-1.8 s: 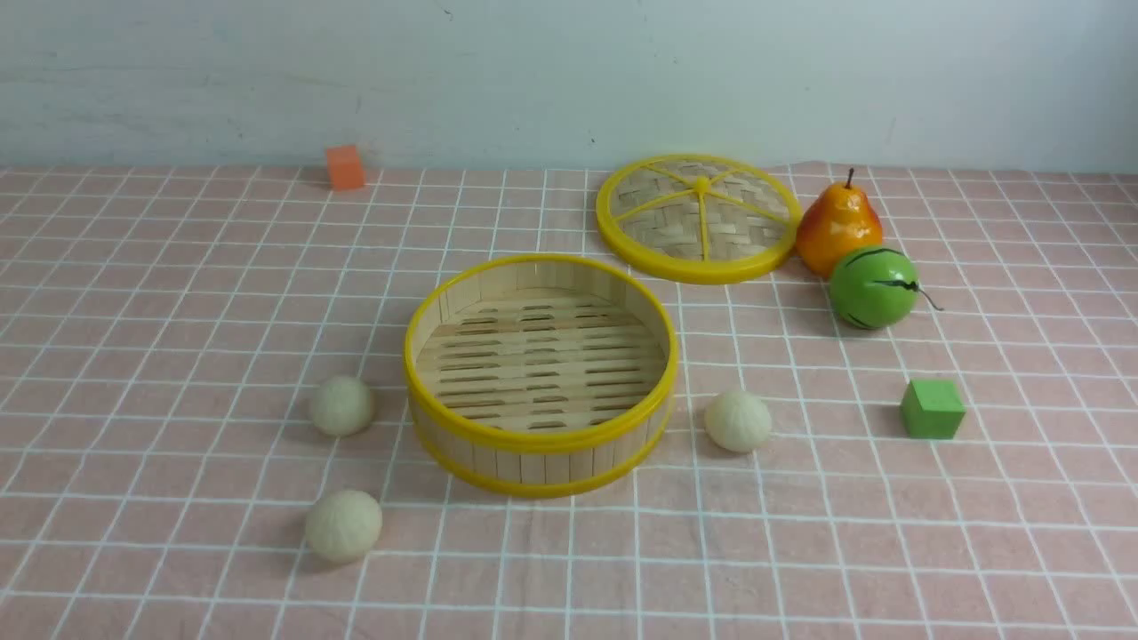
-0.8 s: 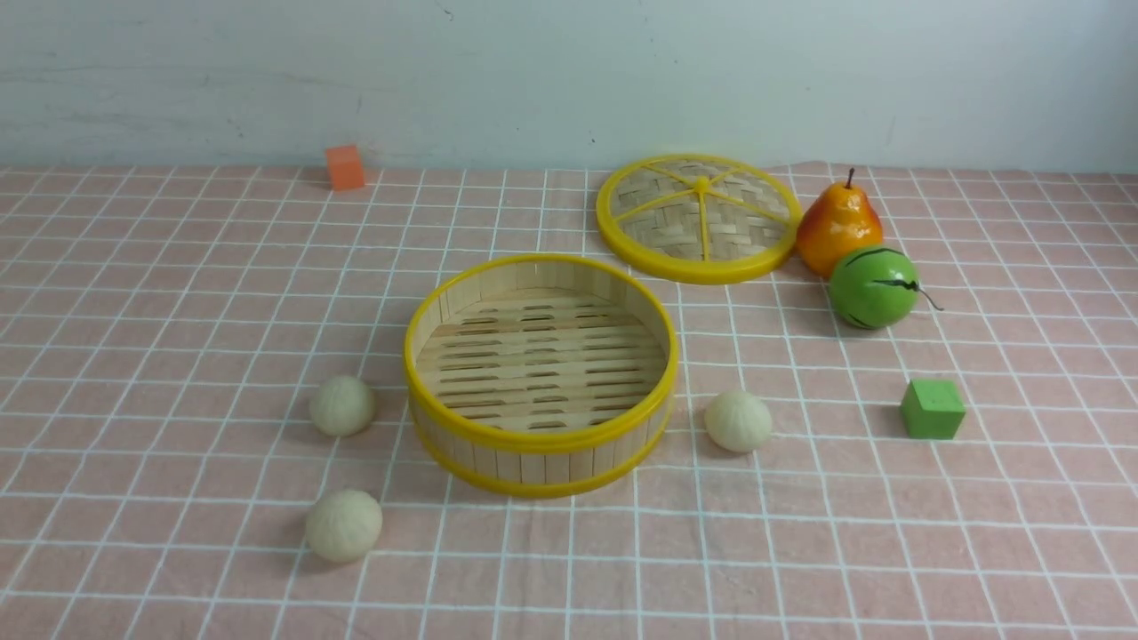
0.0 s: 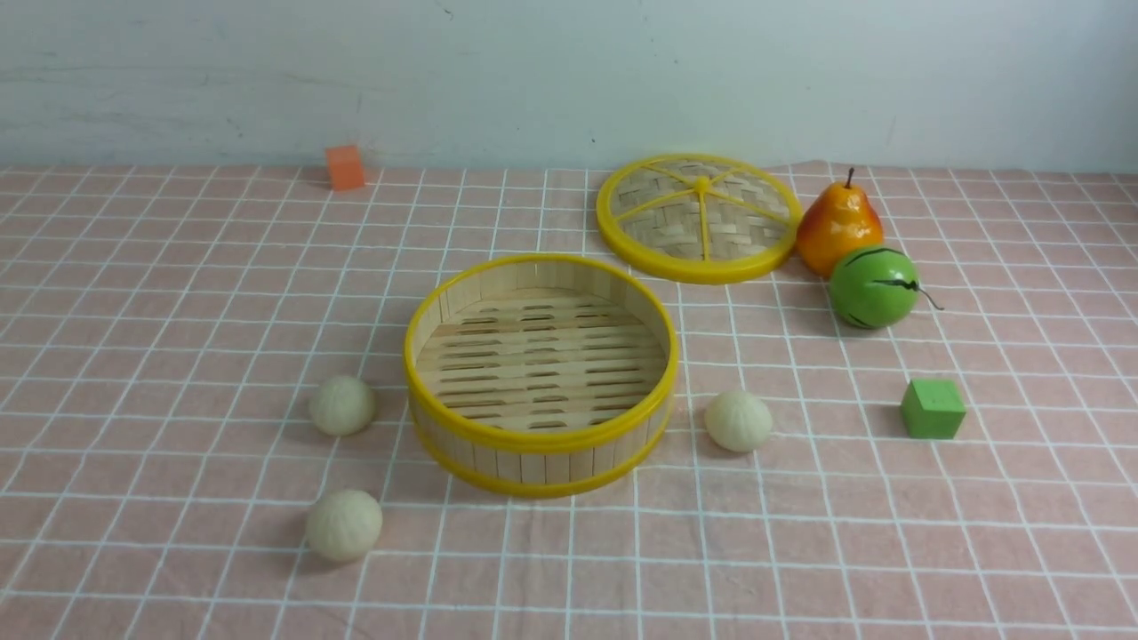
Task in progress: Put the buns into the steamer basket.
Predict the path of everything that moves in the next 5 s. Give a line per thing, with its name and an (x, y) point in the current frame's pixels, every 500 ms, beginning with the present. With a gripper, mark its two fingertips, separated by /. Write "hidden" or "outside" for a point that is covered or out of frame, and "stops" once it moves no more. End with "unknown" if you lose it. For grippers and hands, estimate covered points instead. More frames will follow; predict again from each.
white bun: (341, 405) (341, 405) (341, 405) (345, 402) (459, 261) (465, 313) (469, 354) stops
white bun: (343, 524) (343, 524) (343, 524) (343, 524) (343, 524) (343, 524) (342, 527) (339, 532) (406, 486) (477, 437) (533, 398)
robot's left gripper: outside (65, 226)/(65, 226) (282, 375)/(312, 375) (333, 392)/(369, 391) (454, 249)/(457, 249) (437, 286)/(493, 289) (295, 463)/(354, 462) (344, 515)/(376, 512) (522, 318)/(524, 318) (485, 338)/(554, 356) (252, 311)/(310, 317)
robot's right gripper: outside outside (1038, 460)/(1040, 459) (1025, 463)/(1028, 462) (1010, 452)/(1016, 450) (998, 450)/(1005, 448) (979, 457)/(988, 455) (975, 457)/(986, 455) (971, 452)/(985, 449) (900, 510)/(933, 501) (737, 417)/(782, 403)

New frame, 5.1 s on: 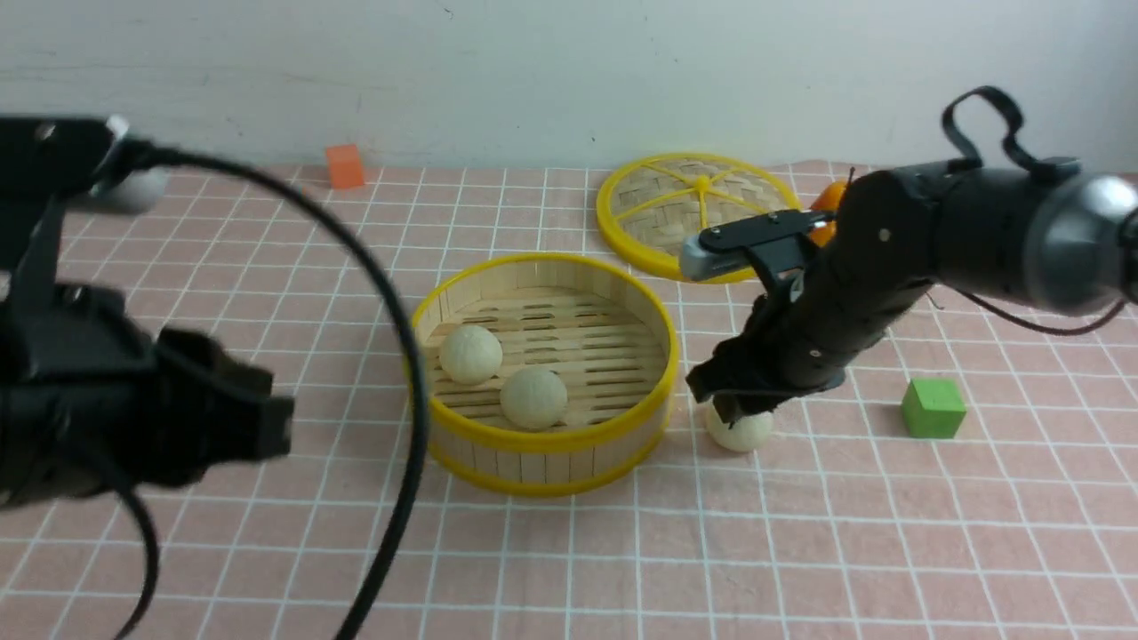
white bun: (736, 421) (715, 363) (592, 359) stops
robot's left gripper: (222, 374)/(266, 379) (105, 630)/(122, 633) (153, 578)/(169, 582) (150, 581)/(168, 585) (148, 581)/(169, 586) (144, 593)/(167, 598) (141, 600)/(167, 605) (140, 599)/(168, 605) (139, 600)/(170, 606) (39, 542)/(74, 548) outside
robot's right gripper: (721, 412)/(762, 399) (711, 351)/(714, 349) (585, 350)/(592, 344) (605, 276)/(655, 232) (1002, 370)/(1002, 370) outside outside outside stops

